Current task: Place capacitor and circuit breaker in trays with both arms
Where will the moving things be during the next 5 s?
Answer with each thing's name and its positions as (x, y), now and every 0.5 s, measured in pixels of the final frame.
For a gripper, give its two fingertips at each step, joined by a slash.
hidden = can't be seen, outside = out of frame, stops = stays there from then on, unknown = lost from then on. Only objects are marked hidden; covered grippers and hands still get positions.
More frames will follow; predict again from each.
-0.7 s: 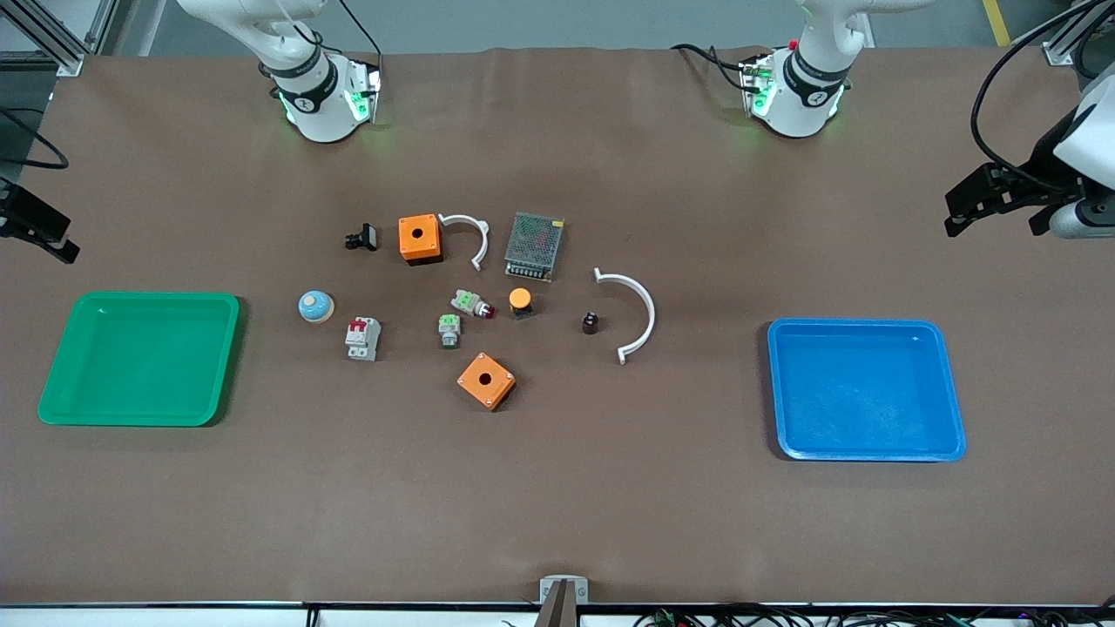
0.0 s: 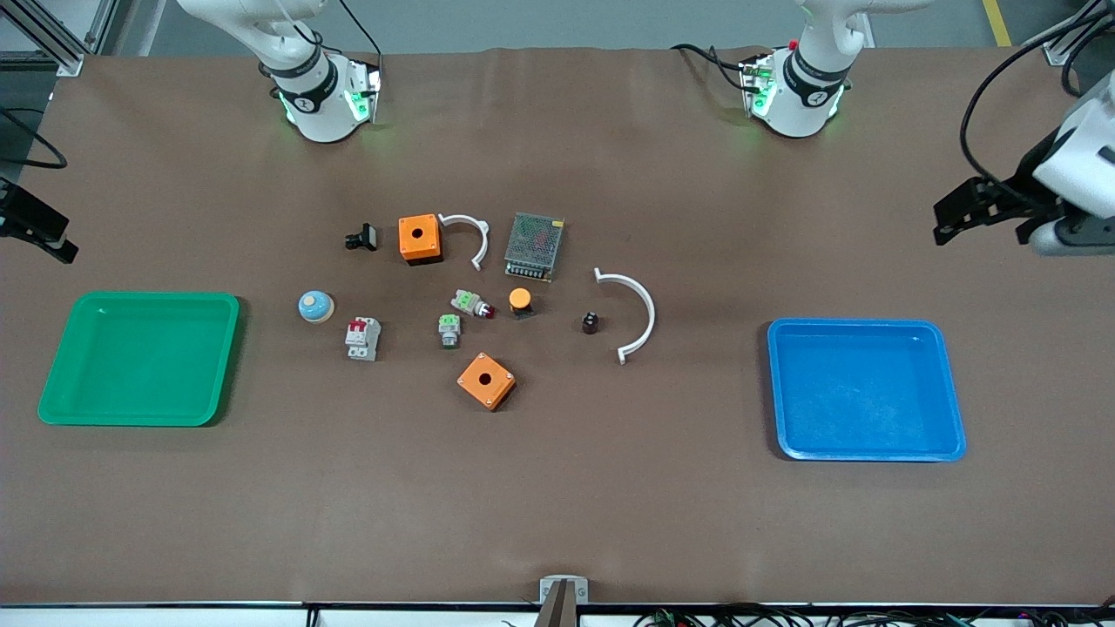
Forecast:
white and red circuit breaker: (362, 338) (362, 338) (362, 338) (362, 338) (362, 338) (362, 338) (362, 338) (362, 338) (362, 338) (349, 341) (310, 348)
small black capacitor: (591, 322) (591, 322) (591, 322) (591, 322) hidden hidden hidden hidden hidden (701, 403) (816, 420)
robot's left gripper: (936, 241)/(1011, 240) (816, 286)/(882, 285) (688, 320)/(744, 311) (605, 326)/(651, 307) (578, 334)/(614, 313) (577, 329)/(606, 311) (575, 327)/(598, 314) (575, 326)/(588, 318) (591, 362)/(604, 352) (705, 414)/(719, 402) (806, 422)/(821, 414)
robot's right gripper: outside/(70, 257) outside/(75, 251) (72, 248)/(143, 246) (191, 287)/(252, 281) (272, 318)/(324, 314) (299, 327)/(348, 325) (326, 330)/(373, 329) (331, 334)/(377, 333) (338, 336)/(377, 336) (350, 338)/(369, 338) (299, 345)/(319, 346)

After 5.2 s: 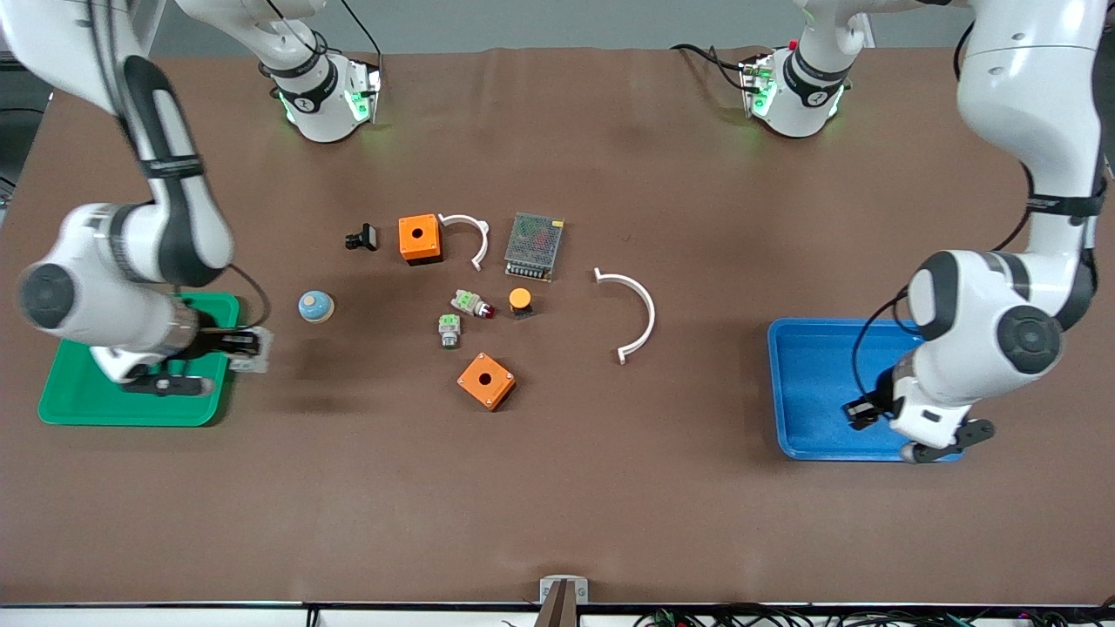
white and red circuit breaker: (251, 350) (161, 341) (137, 343) stops
small black capacitor: (859, 415) (889, 395) (904, 386) stops
robot's left gripper: (850, 415)/(865, 409) (891, 392)/(907, 388) (895, 383)/(911, 381) (895, 387)/(911, 386) (899, 391)/(921, 389) (912, 412)/(962, 409) (933, 398)/(992, 396) (937, 362)/(1002, 362) (972, 296)/(1047, 296) (943, 224)/(1022, 227) (925, 203)/(1002, 205)
robot's right gripper: (233, 348)/(253, 349) (117, 339)/(138, 338) (122, 343)/(141, 343) (126, 346)/(145, 347) (118, 346)/(147, 348) (85, 320)/(132, 322) (126, 287)/(177, 290) (141, 270)/(195, 273) (83, 249)/(146, 251) (48, 259)/(116, 262) (25, 269)/(96, 272)

